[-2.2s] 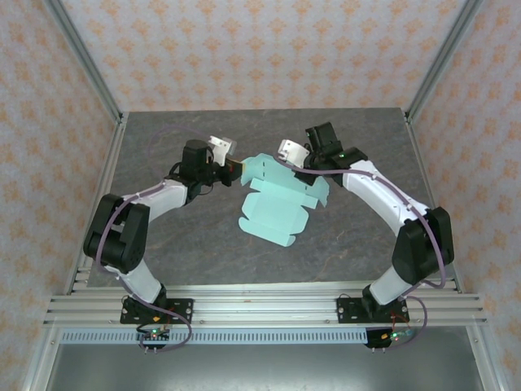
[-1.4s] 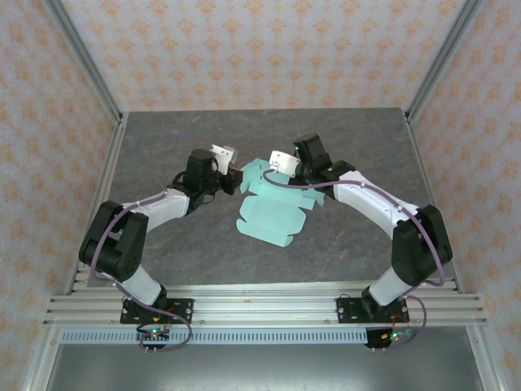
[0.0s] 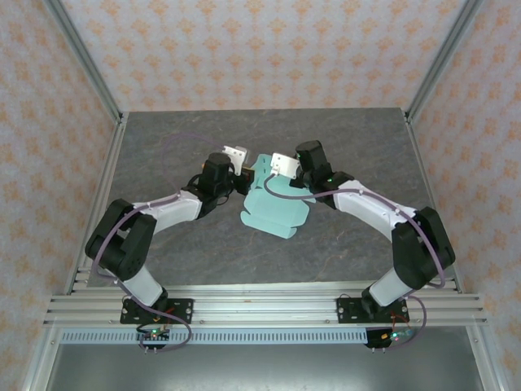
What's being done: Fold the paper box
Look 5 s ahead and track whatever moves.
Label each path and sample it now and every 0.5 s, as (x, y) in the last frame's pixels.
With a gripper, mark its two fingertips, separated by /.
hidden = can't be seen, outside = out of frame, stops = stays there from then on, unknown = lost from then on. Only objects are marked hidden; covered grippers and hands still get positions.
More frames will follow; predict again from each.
mint green paper box: (279, 196) (279, 195) (279, 193) (279, 192) (278, 191) (277, 189) stops
robot's left gripper: (253, 172)/(254, 172) (255, 173)/(258, 174) (254, 176)/(259, 178) (237, 172)/(245, 175) (213, 154)/(224, 154) (226, 161)/(235, 162) (237, 169)/(245, 171) (239, 167)/(247, 170) (247, 167)/(253, 171) (250, 168)/(256, 172) (224, 157)/(232, 160)

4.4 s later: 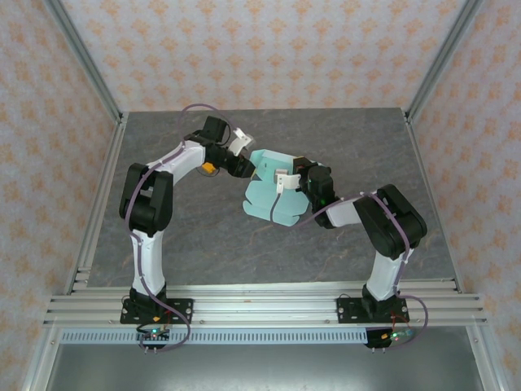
mint green paper box: (276, 187) (276, 186) (277, 185) (276, 183) (275, 179) (274, 179) (274, 178) (273, 177) (272, 176) stops
robot's left gripper: (250, 168)/(256, 172) (232, 163)/(240, 166) (228, 153)/(236, 156) (247, 156)/(254, 161) (249, 160)/(255, 165) (251, 161)/(256, 166) (252, 162)/(258, 166) (251, 158)/(258, 163) (251, 158)/(257, 162) (251, 156)/(258, 160) (249, 148)/(258, 155)
robot's right gripper: (295, 159)/(295, 159) (296, 158)/(296, 158) (296, 158)/(296, 157) (295, 154)/(295, 153) (290, 152)/(290, 152) (290, 152)/(290, 152) (289, 152)/(289, 152) (289, 149)/(289, 149) stops

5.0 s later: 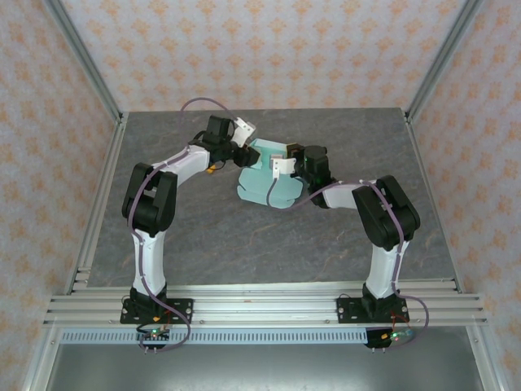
robot's left gripper: (249, 148)/(258, 155) (250, 146)/(259, 153) (247, 150)/(256, 157) (246, 151)/(254, 158) (250, 154)/(258, 160) (251, 159)/(257, 164) (253, 158)/(259, 162) (255, 154)/(261, 158) (256, 151)/(261, 154) (254, 151)/(258, 152) (249, 152)/(253, 153)

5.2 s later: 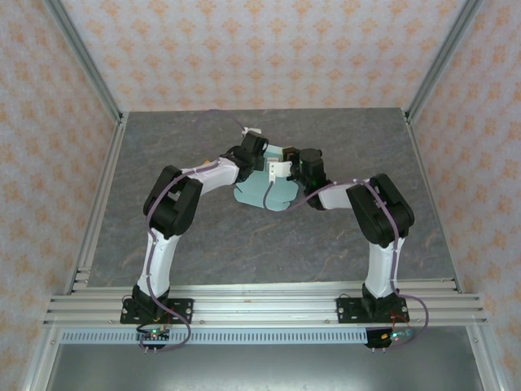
mint green paper box: (266, 177) (266, 177) (266, 177) (266, 177) (266, 176) (266, 175) (266, 174) (266, 174) (264, 174) (260, 175) (256, 175)
robot's left gripper: (248, 153)/(251, 153) (247, 154)/(252, 154) (240, 154)/(252, 155) (240, 152)/(255, 154) (244, 150)/(254, 152) (250, 151)/(255, 153) (251, 153)/(256, 154) (253, 153)/(255, 153) (249, 155)/(250, 155) (241, 155)/(242, 155) (233, 155)/(235, 155)
robot's right gripper: (283, 151)/(283, 151) (283, 151)/(283, 151) (283, 151)/(283, 151) (283, 151)/(283, 151) (284, 150)/(284, 150) (284, 149)/(284, 149) (283, 149)/(283, 149) (284, 147)/(284, 147) (283, 155)/(284, 147) (269, 167)/(274, 150) (273, 146)/(293, 136)

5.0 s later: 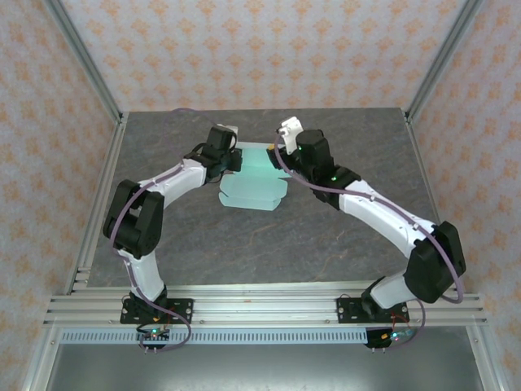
robot's right gripper: (273, 146)/(293, 136) (272, 152)/(292, 147) (271, 156)/(289, 153) (271, 158)/(288, 156) (277, 157)/(295, 159) (274, 150)/(291, 150) (269, 156)/(284, 156) (266, 156)/(282, 156) (269, 159)/(288, 155) (266, 152)/(284, 148) (266, 166)/(281, 164)

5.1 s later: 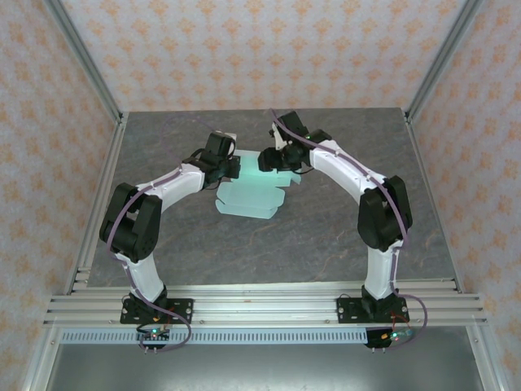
mint green paper box: (254, 182) (254, 181) (254, 181) (253, 182) (253, 181) (252, 182) (251, 183) (249, 184) (252, 180) (252, 173) (250, 170)
robot's left gripper: (232, 163)/(234, 163) (232, 163)/(233, 163) (232, 162)/(234, 162) (232, 162)/(234, 162) (231, 162)/(233, 162) (230, 162)/(232, 162) (230, 163)/(232, 163) (230, 164)/(232, 164) (226, 161)/(228, 161) (224, 155)/(225, 155) (226, 154)/(227, 154)
robot's right gripper: (263, 166)/(278, 165) (257, 161)/(271, 163) (275, 172)/(292, 174) (273, 177)/(291, 181) (276, 177)/(294, 181) (270, 173)/(287, 178) (262, 172)/(276, 176) (258, 176)/(271, 180) (271, 173)/(289, 171) (313, 147)/(329, 147) (287, 159)/(296, 155)

